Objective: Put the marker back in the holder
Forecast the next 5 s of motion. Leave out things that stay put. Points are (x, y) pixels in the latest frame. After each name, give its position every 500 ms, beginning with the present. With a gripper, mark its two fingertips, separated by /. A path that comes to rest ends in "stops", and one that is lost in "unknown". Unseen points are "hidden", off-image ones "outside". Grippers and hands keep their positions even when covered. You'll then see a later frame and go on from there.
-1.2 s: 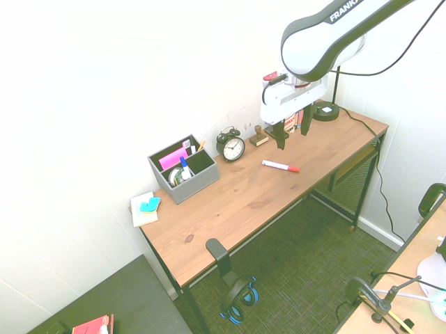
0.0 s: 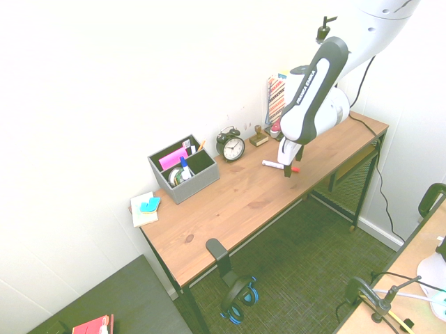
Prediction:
white marker with red cap: (281, 166) (281, 166) (281, 166) (282, 164) (280, 160) (270, 148) (247, 159) (205, 162) (204, 163) (203, 163) (201, 173)
robot gripper: (287, 177)/(298, 161) (286, 173)/(296, 159) (288, 171)/(295, 161) (291, 170)/(295, 165) (288, 166)/(292, 161) (275, 153)/(282, 149) (249, 166)/(256, 162) (203, 169)/(210, 167) (202, 171)/(209, 169) (200, 169)/(208, 167) (200, 160)/(213, 159)

